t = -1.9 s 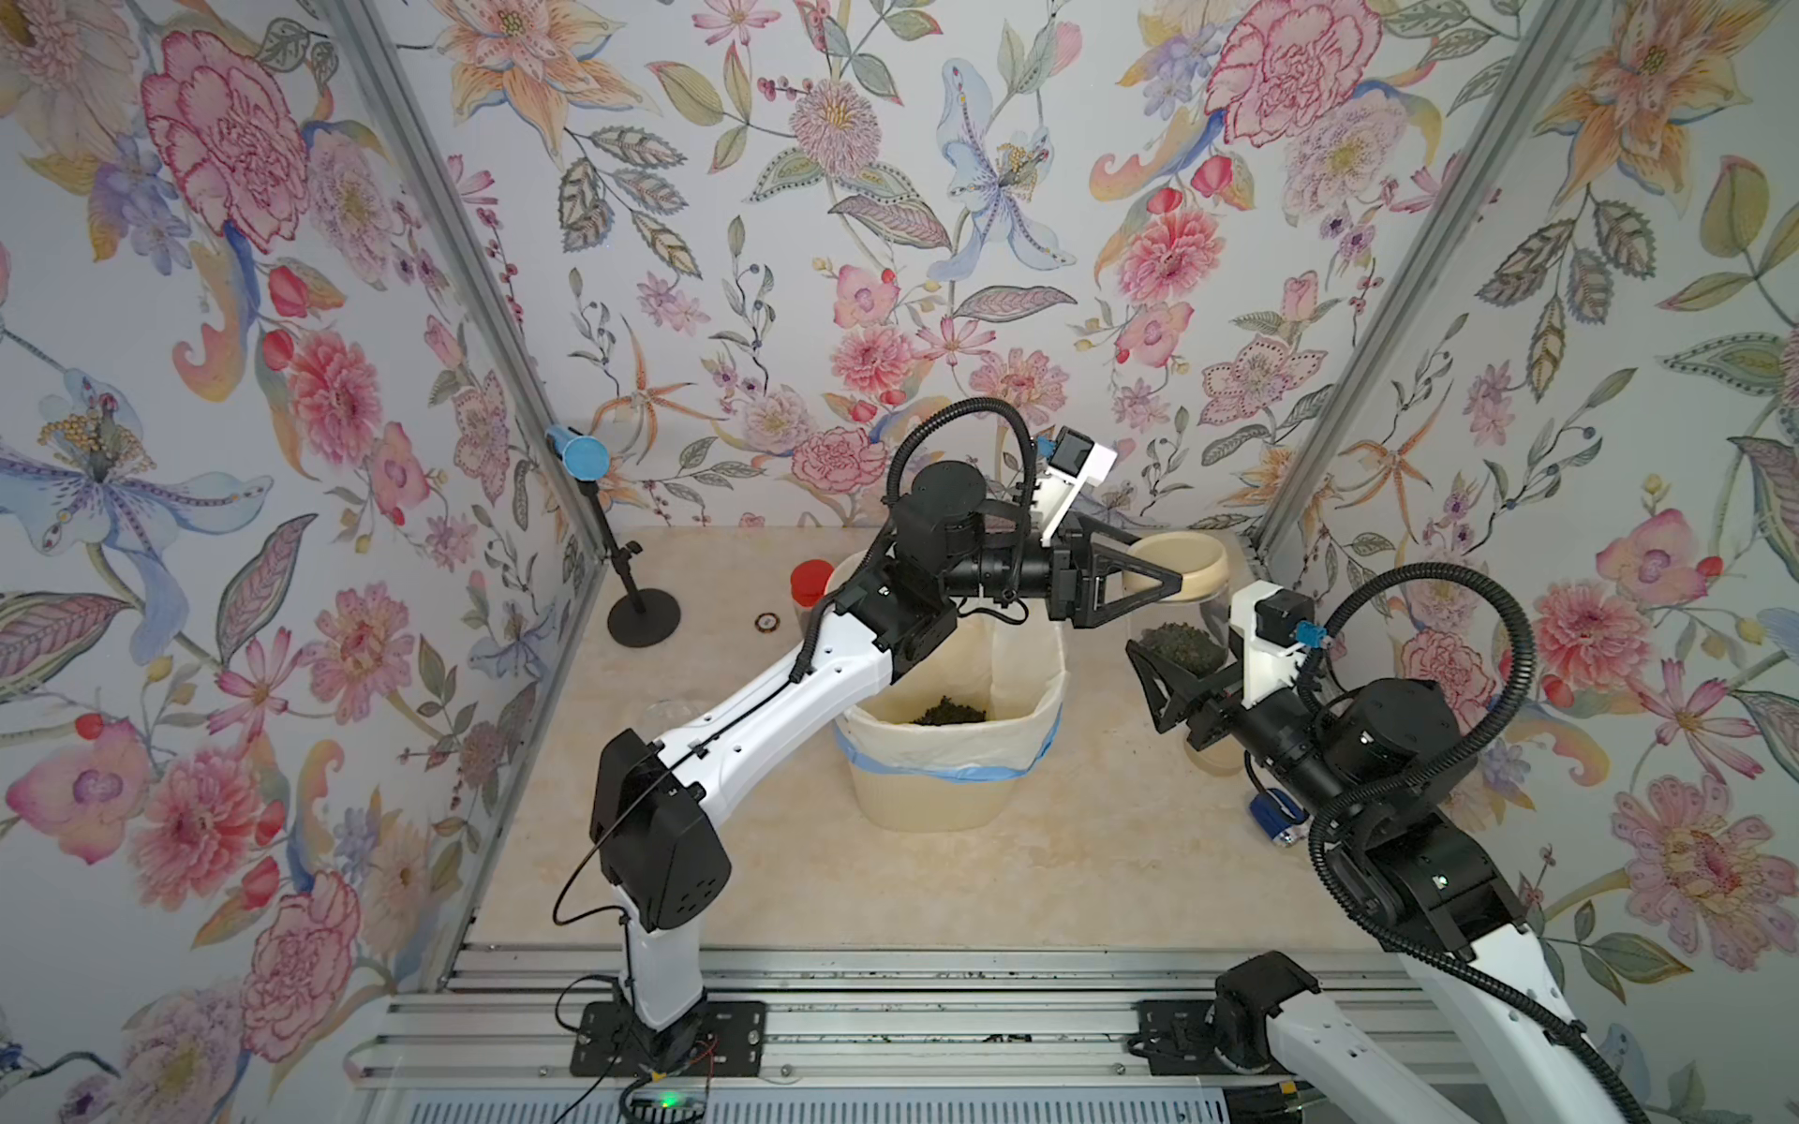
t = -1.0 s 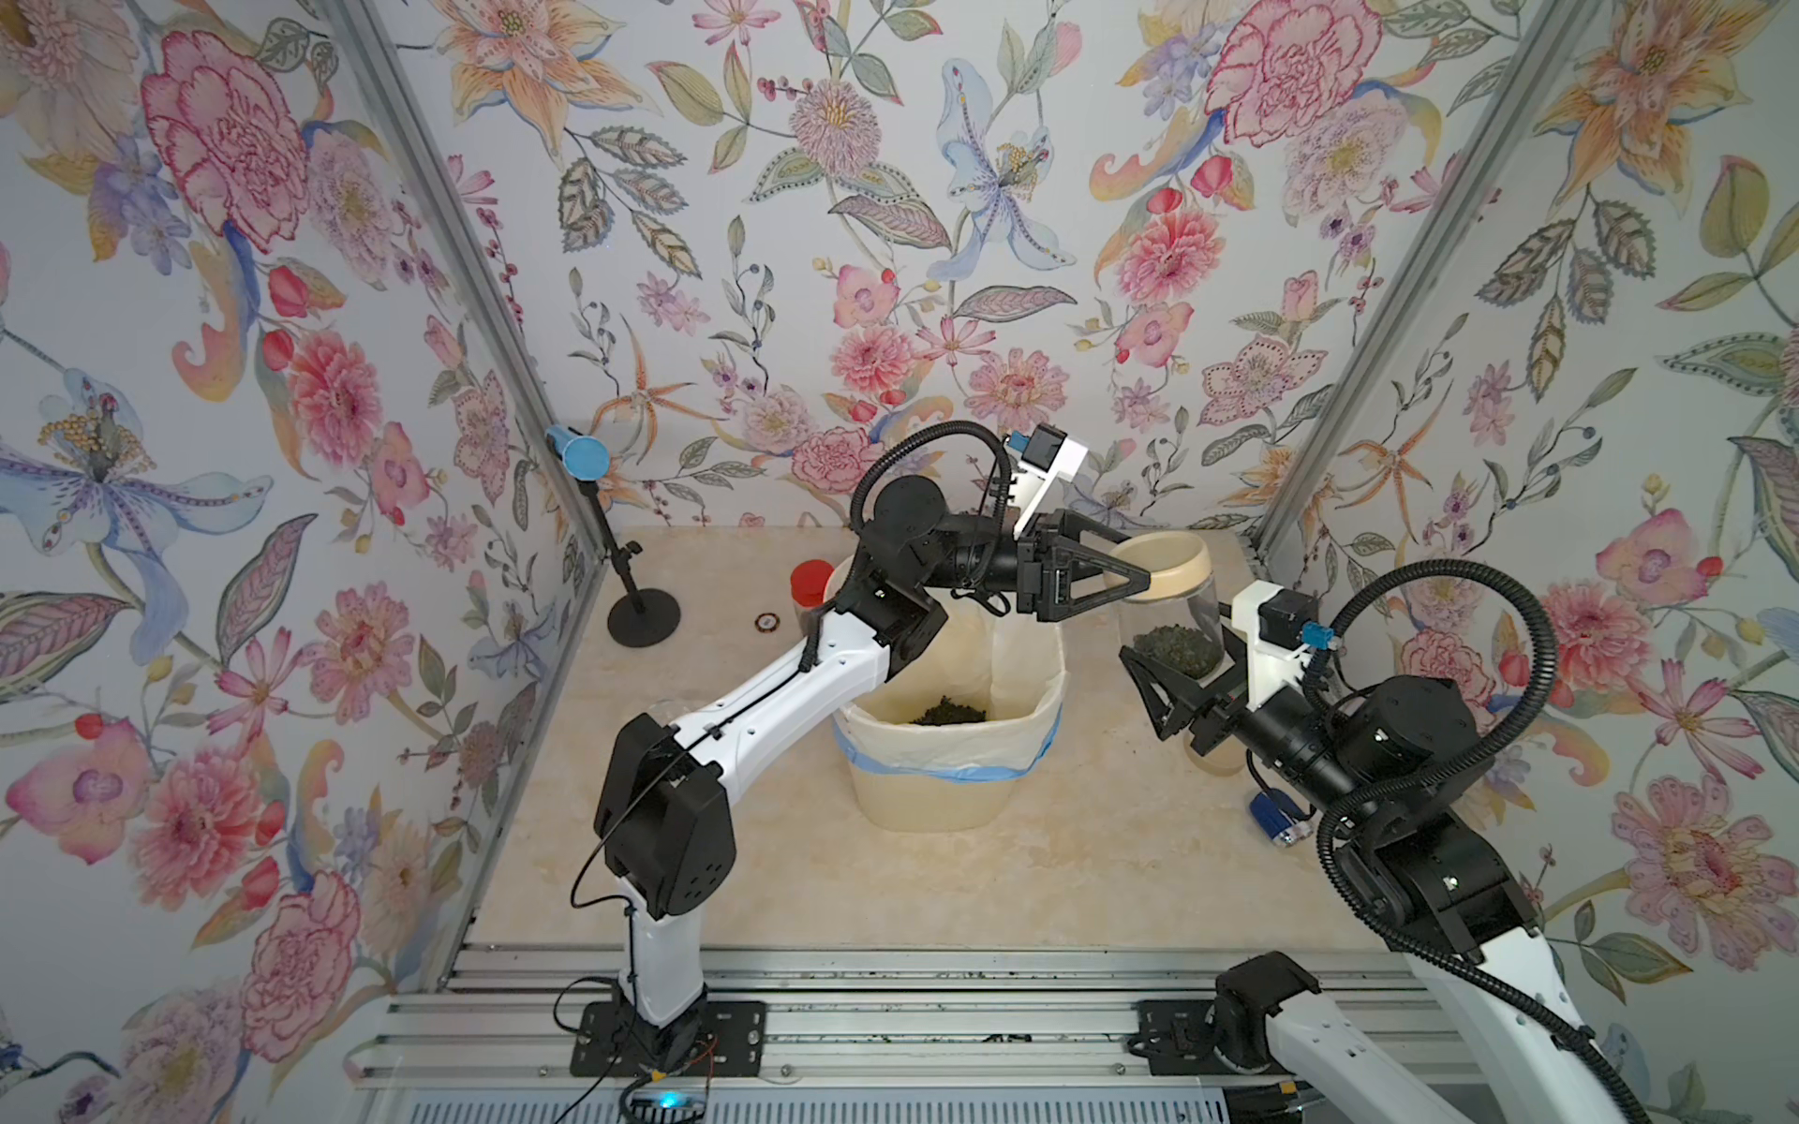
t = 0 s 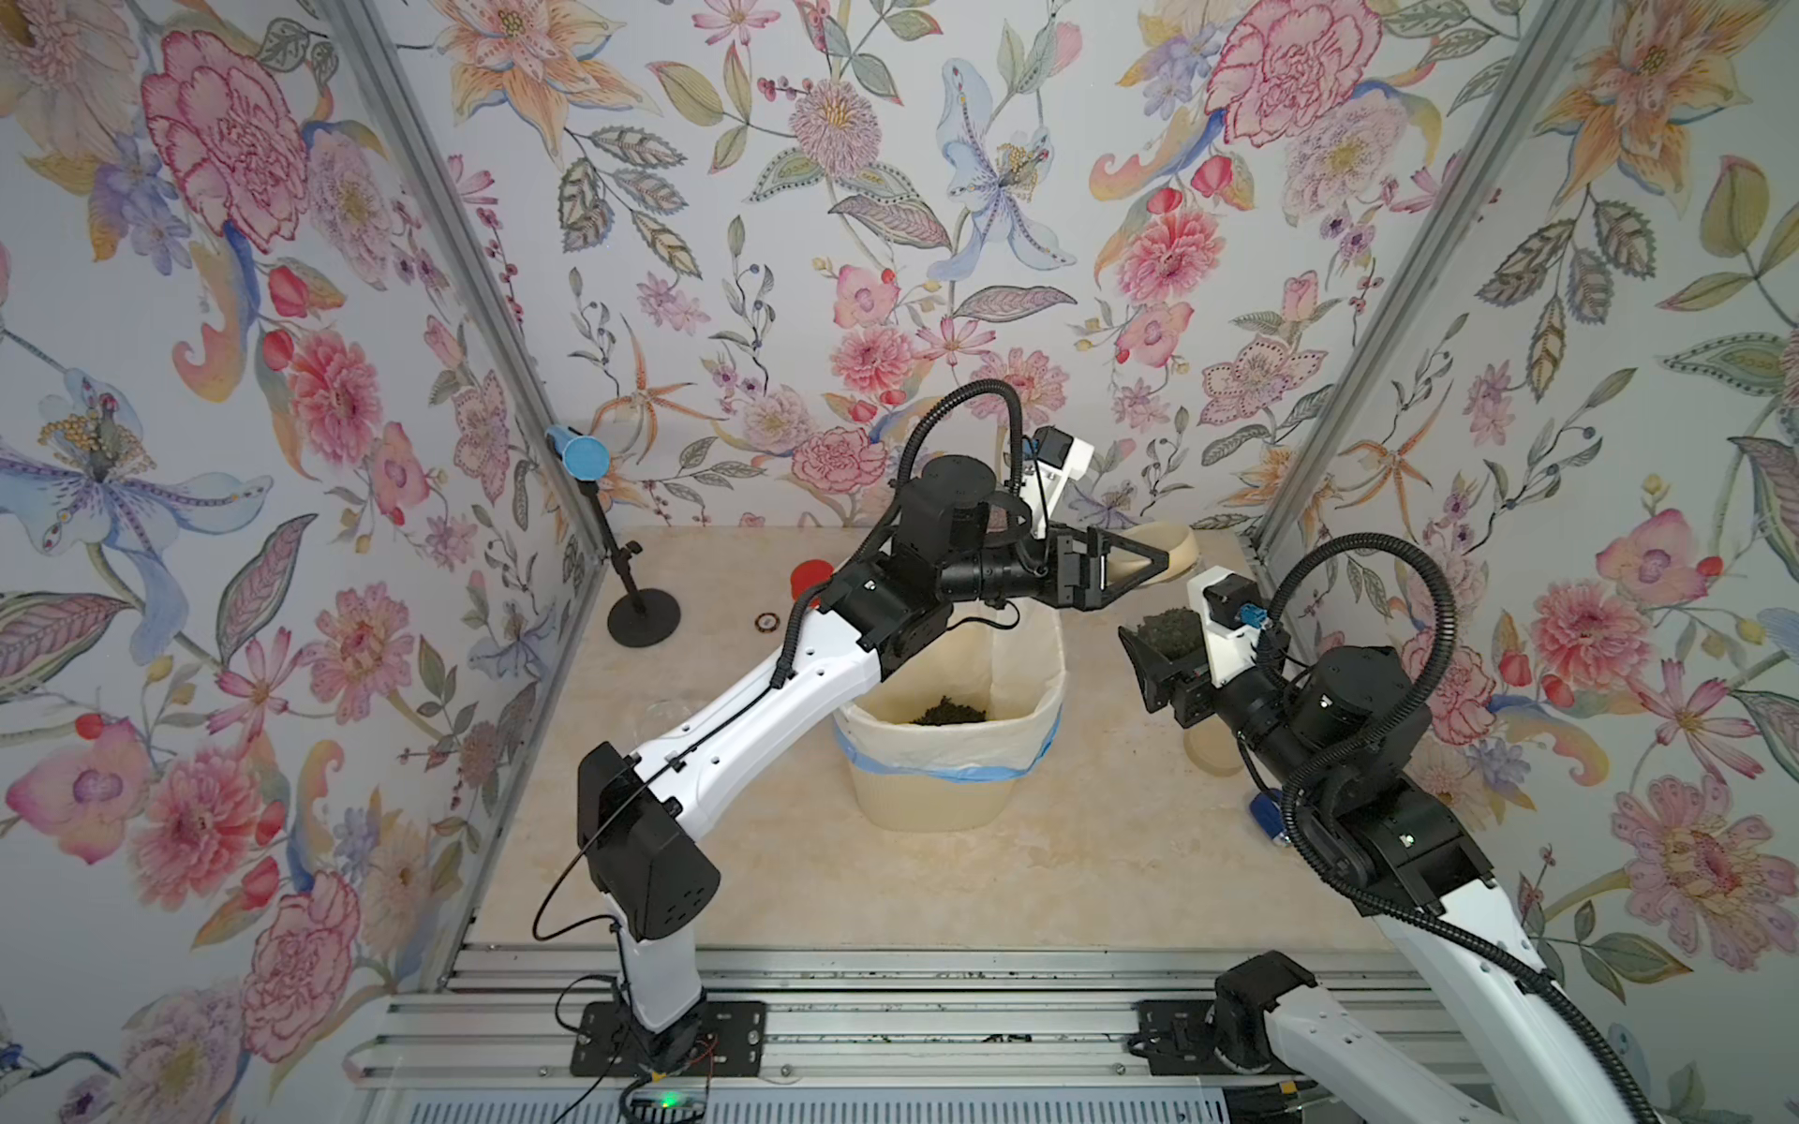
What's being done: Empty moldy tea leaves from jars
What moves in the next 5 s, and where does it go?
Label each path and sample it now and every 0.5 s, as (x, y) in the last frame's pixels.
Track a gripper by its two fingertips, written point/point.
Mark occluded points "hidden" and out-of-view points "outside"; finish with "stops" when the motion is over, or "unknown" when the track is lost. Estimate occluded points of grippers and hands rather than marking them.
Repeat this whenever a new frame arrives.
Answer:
clear glass jar: (1161, 610) (1144, 576) (1136, 559) (1141, 551) (1152, 557) stops
beige jar lid: (1147, 556) (1127, 523) (1119, 506) (1124, 492) (1139, 499) (1153, 506) stops
dark moldy tea leaves: (1172, 641) (1152, 607) (1141, 593) (1147, 584) (1158, 589) (1169, 594) (1165, 601) stops
robot's left gripper: (1118, 550)/(1161, 557) (1094, 522)/(1149, 520) (1082, 509)/(1140, 503) (1077, 501)/(1131, 494) (1065, 508)/(1124, 497) (1089, 491)/(1129, 502) (1103, 505)/(1136, 522) (1118, 501)/(1146, 520) (1130, 503)/(1159, 520) stops
robot's right gripper: (1125, 627)/(1200, 587) (1106, 592)/(1183, 553) (1099, 571)/(1177, 534) (1105, 561)/(1185, 527) (1117, 558)/(1198, 528) (1118, 580)/(1195, 546) stops

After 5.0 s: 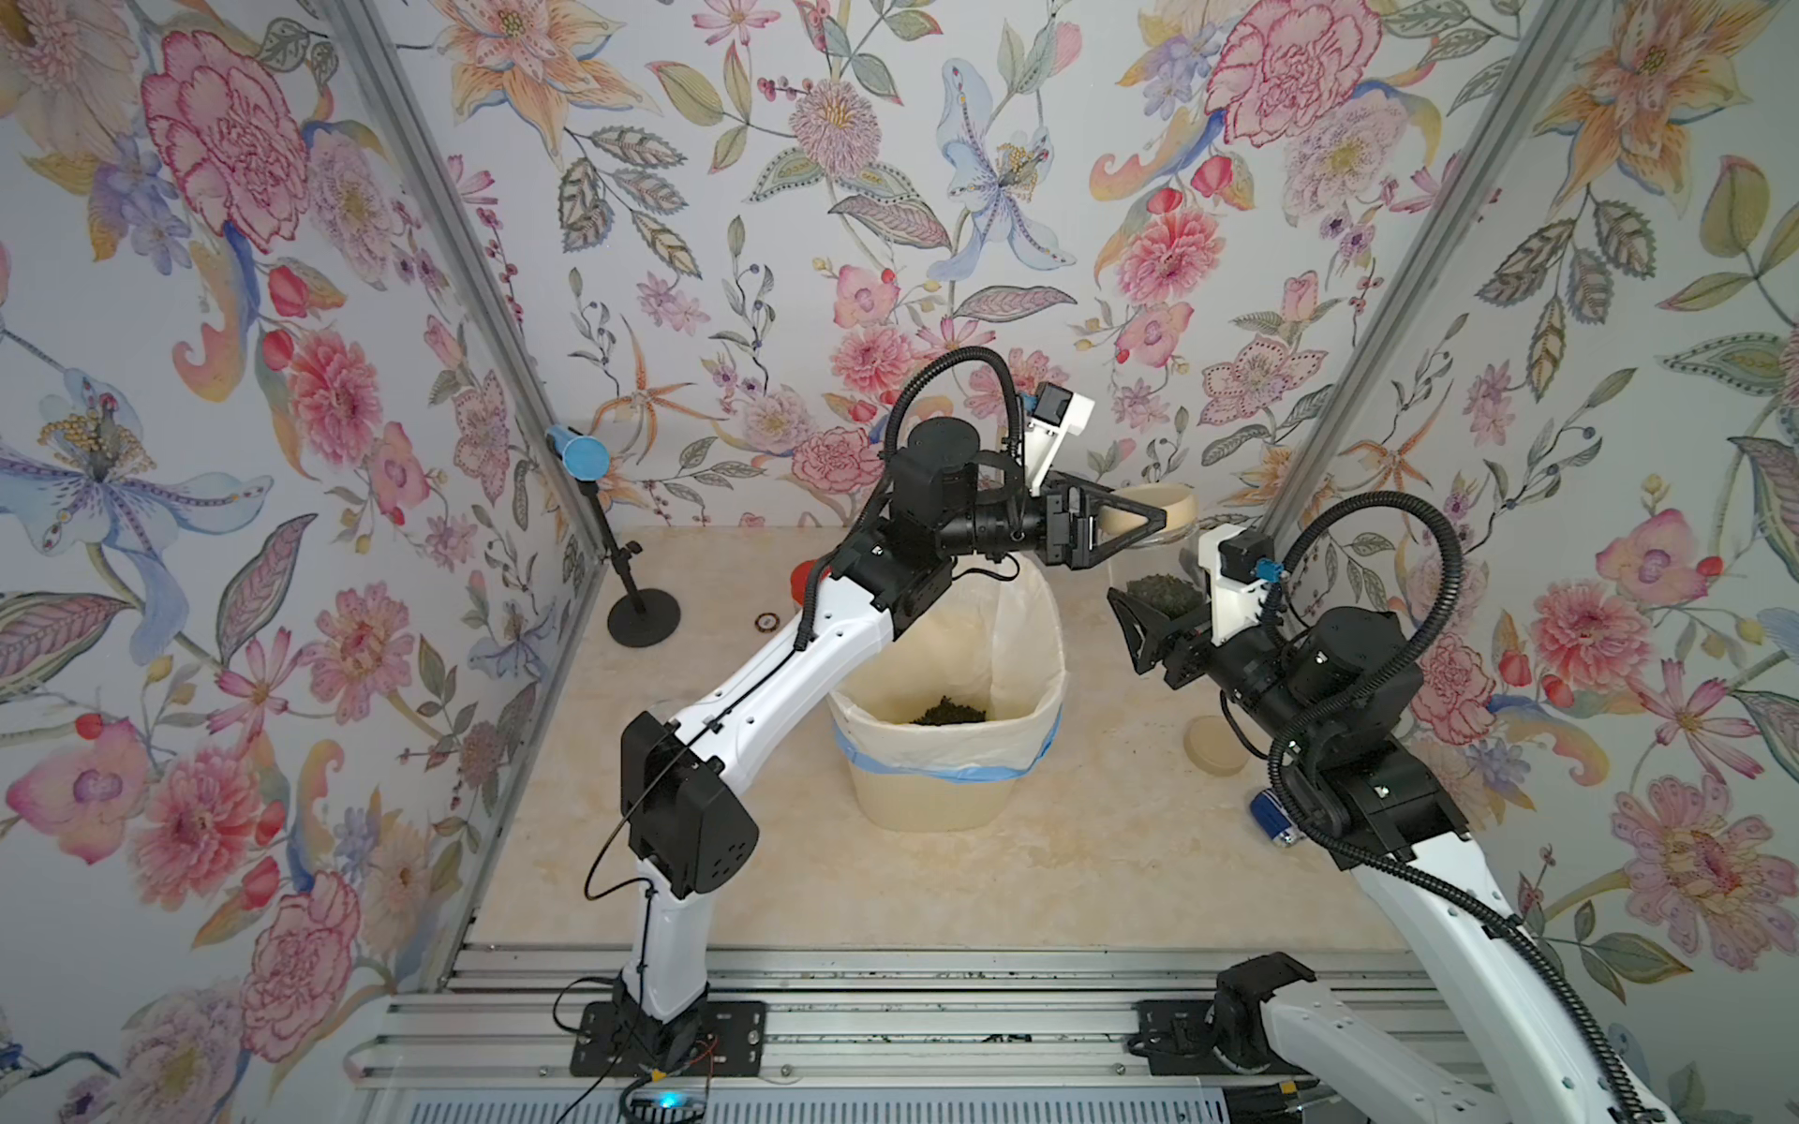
clear glass jar: (1155, 570) (1152, 568) (1152, 568) (1155, 565) (1162, 560) (1163, 563) (1155, 568) (1154, 568) (1130, 570) (1107, 572) (1069, 582)
beige jar lid: (1147, 514) (1144, 511) (1099, 469) (779, 503) (774, 623) (786, 691) (801, 726) stops
dark moldy tea leaves: (1161, 607) (1158, 601) (1158, 601) (1161, 599) (1168, 596) (1169, 599) (1164, 601) (1162, 601) (1140, 603) (1118, 604) (1083, 611)
robot's left gripper: (1133, 503)/(1163, 519) (1126, 498)/(1170, 514) (1067, 459)/(1122, 470) (759, 509)/(820, 507) (743, 635)/(802, 629) (762, 680)/(818, 673) (778, 714)/(833, 710) (771, 729)/(827, 726) (768, 736)/(832, 734) (757, 718)/(824, 710) (714, 644)/(787, 628)
robot's right gripper: (1114, 590)/(1184, 556) (1111, 585)/(1184, 553) (1112, 586)/(1185, 554) (1112, 580)/(1186, 548) (1115, 578)/(1188, 546) (1118, 584)/(1192, 550) (1113, 588)/(1185, 552) (1112, 589)/(1182, 553) (1107, 588)/(1177, 551) (1084, 592)/(1148, 550) (1028, 608)/(1084, 558)

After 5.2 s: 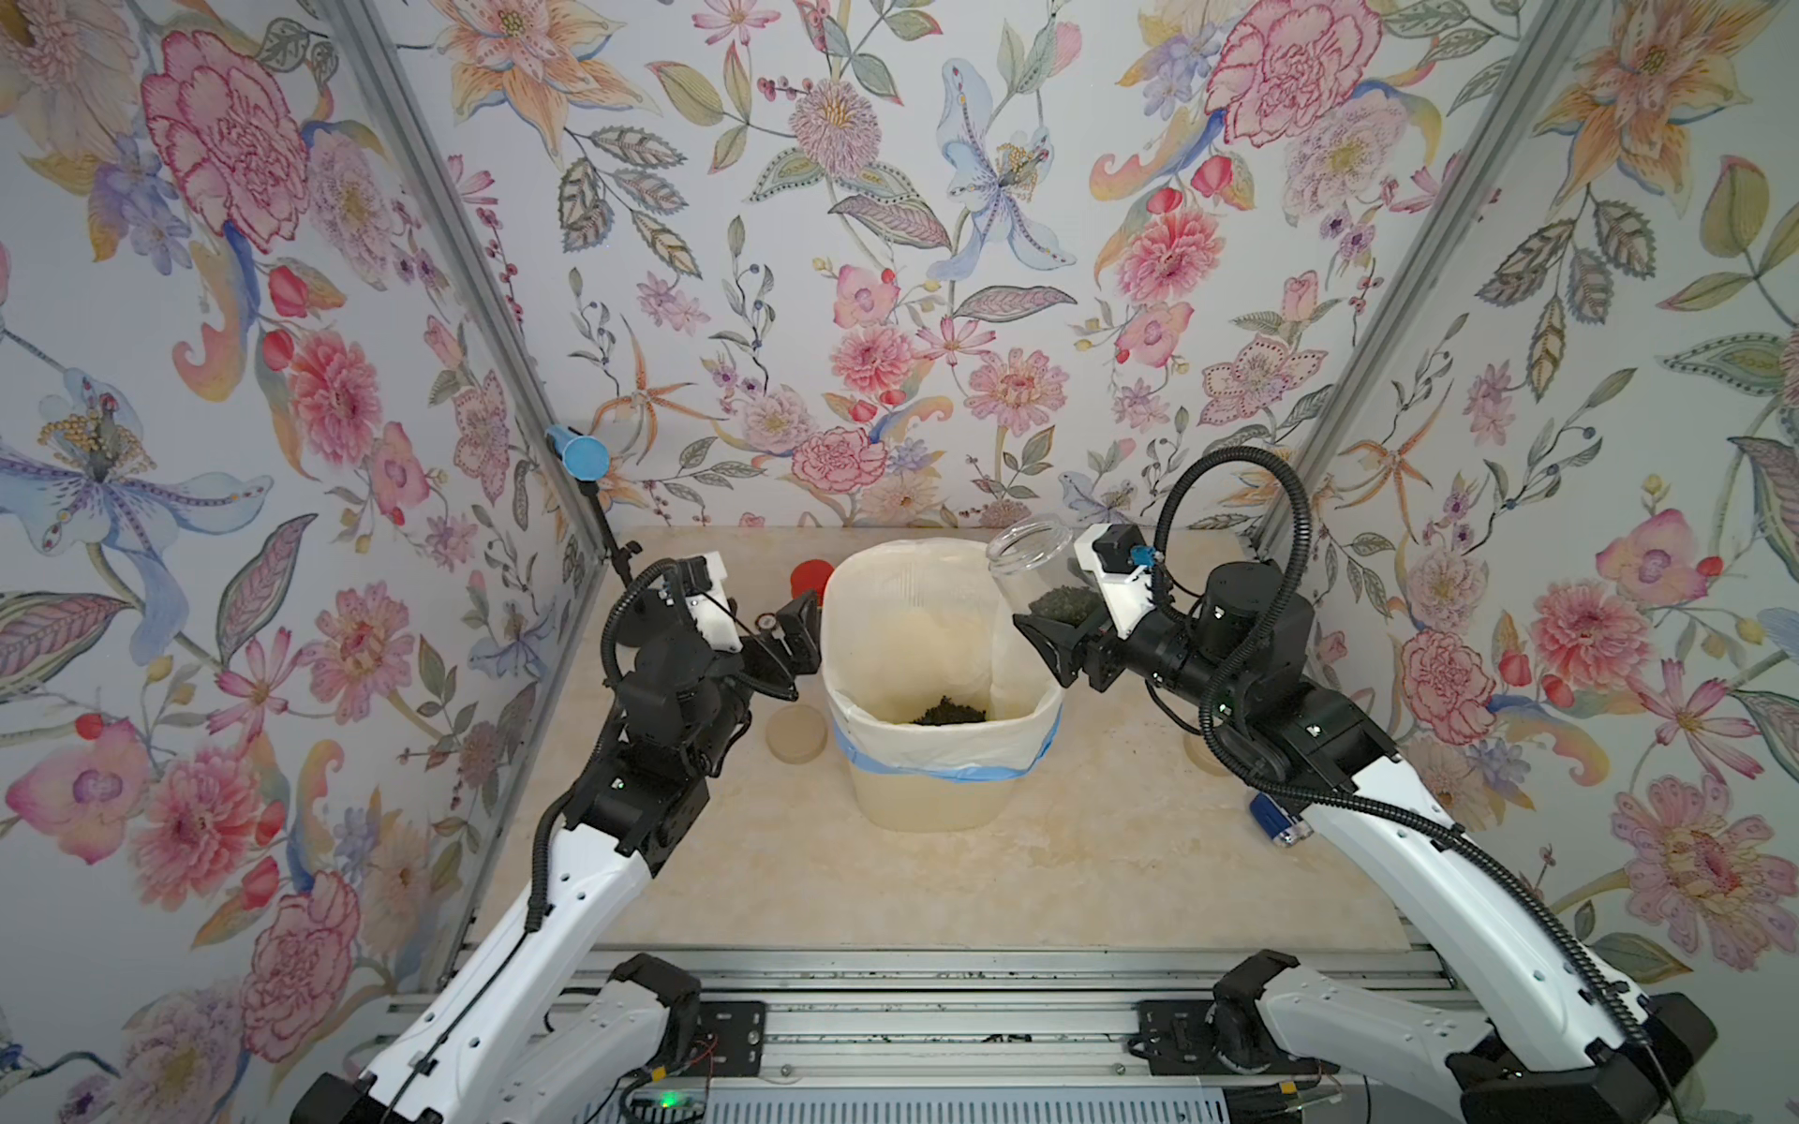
clear glass jar: (1051, 587) (1039, 595) (1037, 591) (1037, 584) (1037, 584) (1035, 588) (1034, 590) (1027, 587) (1011, 580) stops
dark moldy tea leaves: (1068, 615) (1056, 623) (1053, 620) (1052, 615) (1051, 614) (1049, 617) (1048, 618) (1043, 615) (1030, 608) (1024, 602) (1018, 599)
robot's left gripper: (741, 604)/(815, 596) (865, 573)/(915, 570) (936, 583)/(972, 591) (977, 595)/(1012, 599) (991, 575)/(1033, 585) (1017, 563)/(1054, 577) (1029, 560)/(1058, 573) (1019, 567)/(1045, 572) (1007, 565)/(1021, 552) (1005, 560)/(1005, 531) (1009, 561)/(1005, 528)

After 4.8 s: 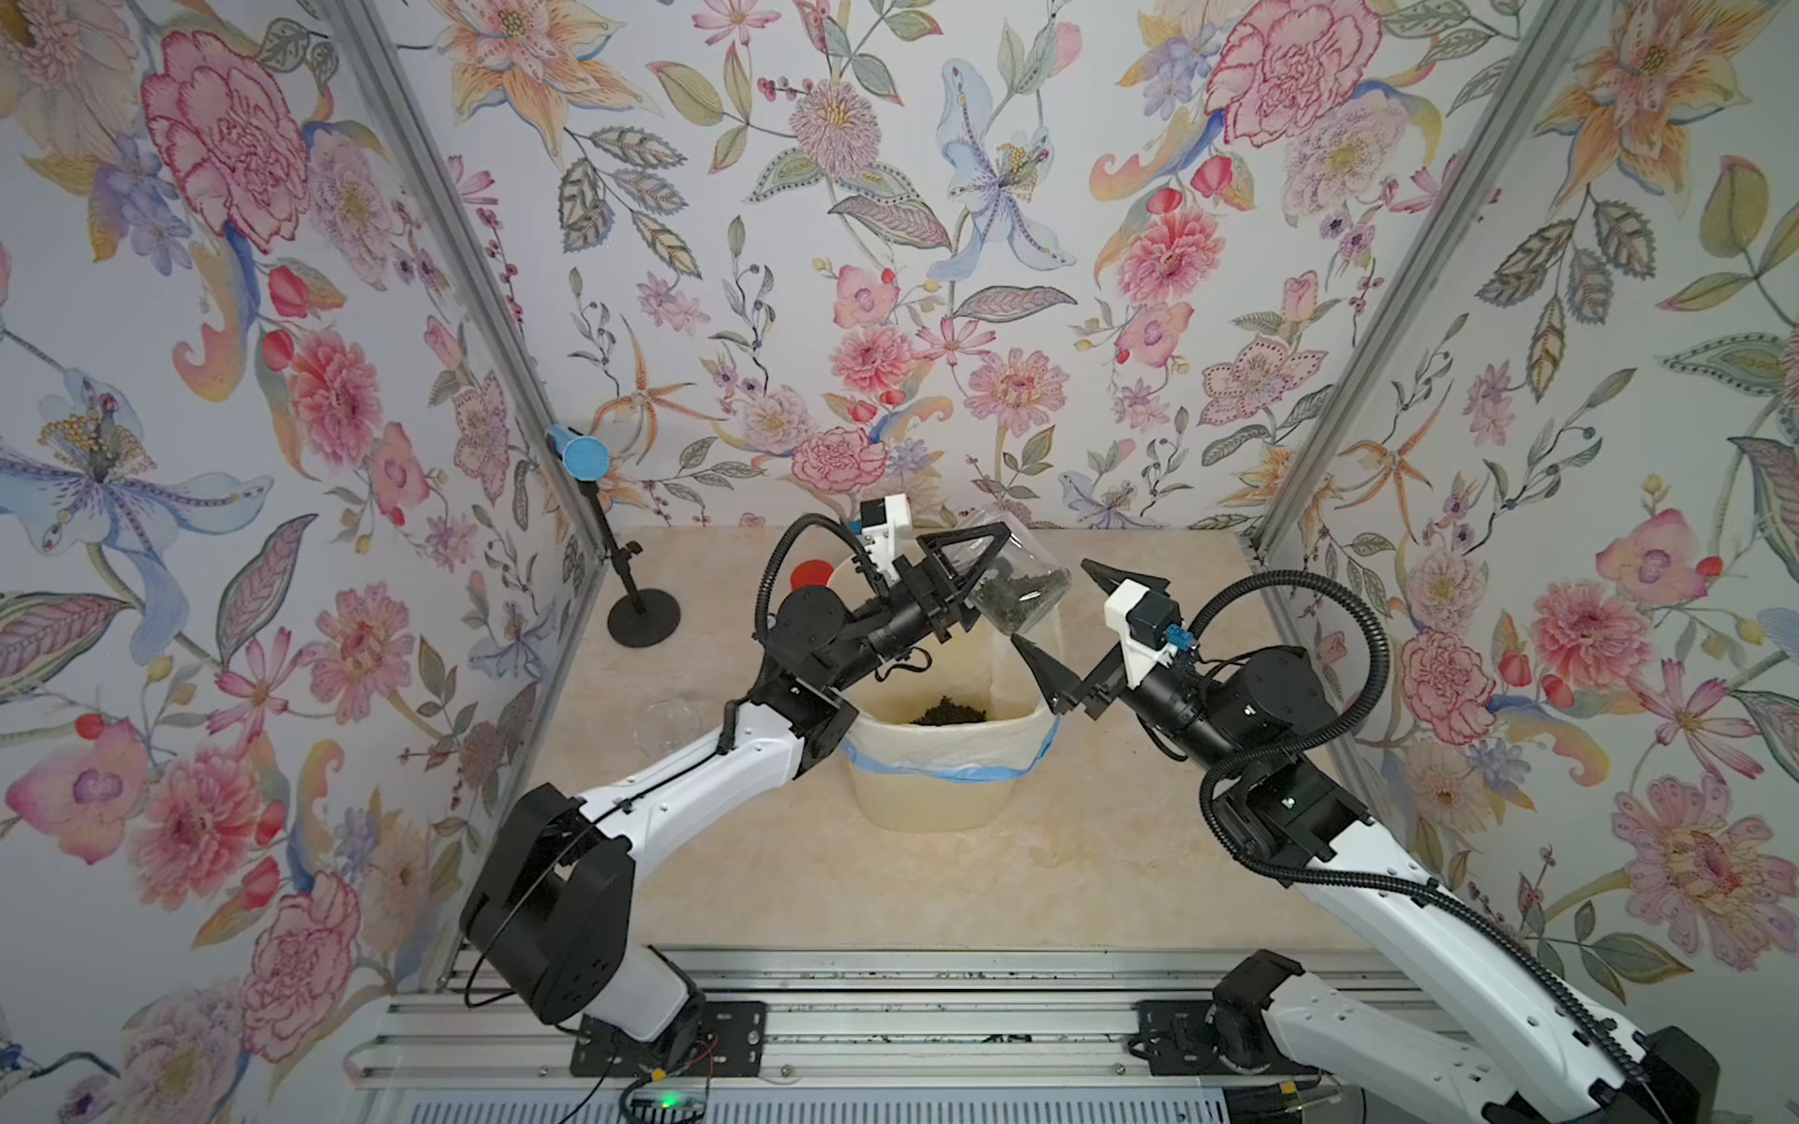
clear glass jar: (1012, 573) (1012, 576) (1012, 579) (1015, 582) (1015, 582) (1019, 584) (1018, 587) (1008, 588) (1021, 576) (992, 574) (947, 621)
dark moldy tea leaves: (1020, 599) (1015, 599) (1009, 601) (1009, 602) (1010, 604) (1015, 606) (1016, 609) (1015, 617) (1033, 607) (1001, 607) (930, 665)
robot's left gripper: (1007, 561)/(1005, 529) (1013, 563)/(1008, 530) (1018, 566)/(1013, 533) (1021, 569)/(1016, 535) (1026, 570)/(1018, 535) (1028, 570)/(1020, 536) (1029, 572)/(1021, 536) (997, 558)/(995, 523) (882, 488)/(918, 462) (774, 501)/(853, 508) (734, 548)/(813, 556)
robot's right gripper: (1014, 635)/(1082, 565) (992, 617)/(1060, 547) (979, 612)/(1048, 546) (980, 607)/(1044, 548) (980, 607)/(1046, 547) (983, 607)/(1048, 549) (981, 615)/(1043, 555) (980, 616)/(1040, 558) (997, 610)/(1057, 554) (963, 602)/(1015, 553) (925, 649)/(974, 615)

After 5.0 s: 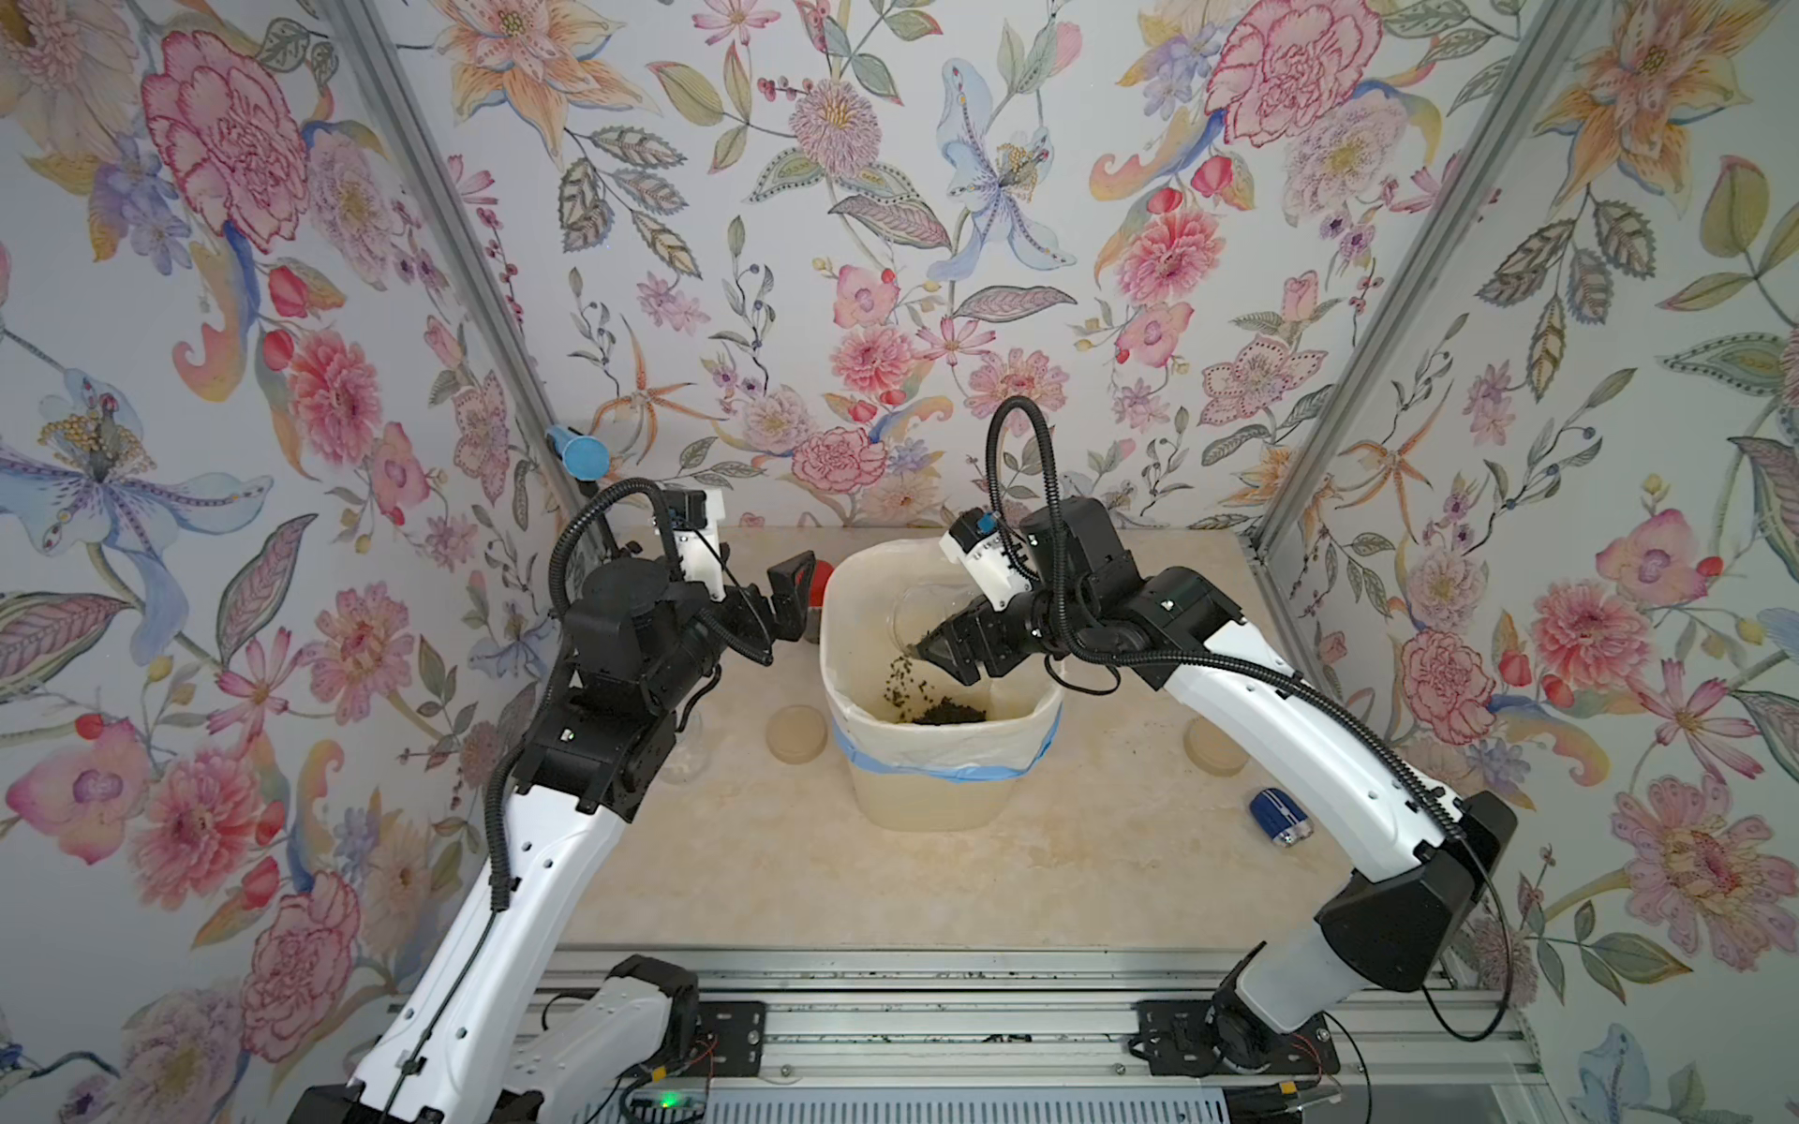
clear glass jar: (944, 624) (932, 659) (927, 662) (942, 641) (965, 606) (992, 584) stops
dark moldy tea leaves: (925, 669) (936, 696) (939, 713) stops
robot's left gripper: (732, 549)/(812, 557) (714, 556)/(793, 565) (711, 557)/(789, 567) (725, 558)/(802, 592) (816, 521)/(876, 597) (873, 555)/(911, 645) (934, 558)/(960, 651) (961, 553)/(988, 643) (977, 546)/(1002, 635) stops
robot's right gripper: (921, 649)/(971, 616) (900, 676)/(952, 640) (906, 694)/(956, 654) (914, 662)/(968, 625) (936, 637)/(996, 615) (971, 601)/(1032, 591) (962, 602)/(1021, 594) stops

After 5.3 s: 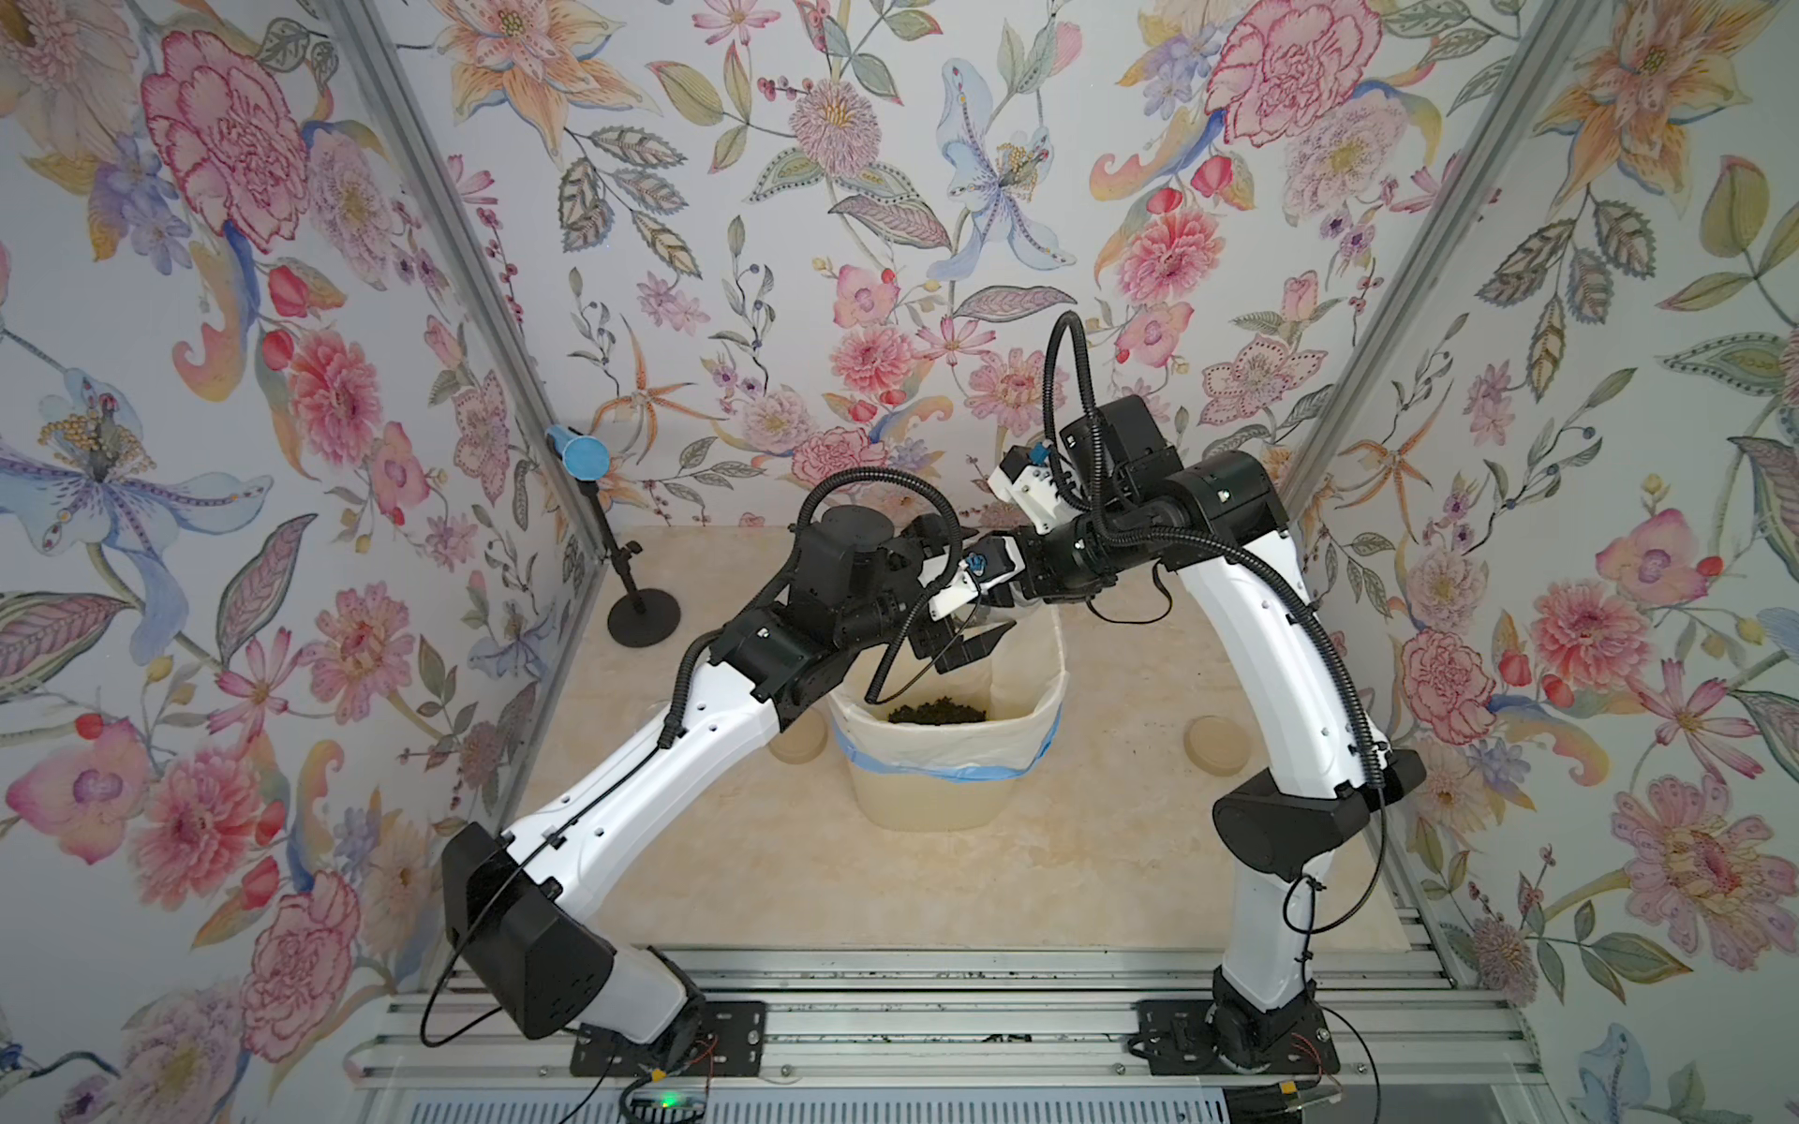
clear glass jar: (981, 582) (981, 582) (981, 578) (979, 578) (976, 581) (974, 582) (967, 582) (947, 582) (940, 574) (932, 556) (919, 533)
robot's left gripper: (976, 537)/(1011, 621) (977, 536)/(1012, 621) (978, 534)/(1011, 615) (983, 535)/(1014, 610) (967, 535)/(1005, 616) (968, 541)/(1001, 616) (970, 543)/(1002, 618) (940, 546)/(976, 614) (935, 558)/(975, 620) (914, 534)/(945, 566) (922, 520)/(932, 534)
robot's right gripper: (953, 595)/(1008, 592) (951, 597)/(1005, 594) (950, 591)/(1003, 591) (954, 587)/(1007, 589) (947, 590)/(996, 594) (947, 589)/(995, 593) (950, 591)/(1000, 595) (967, 585)/(1021, 588) (1044, 539)/(1097, 552) (1057, 553)/(1106, 568) (1080, 549)/(1125, 564)

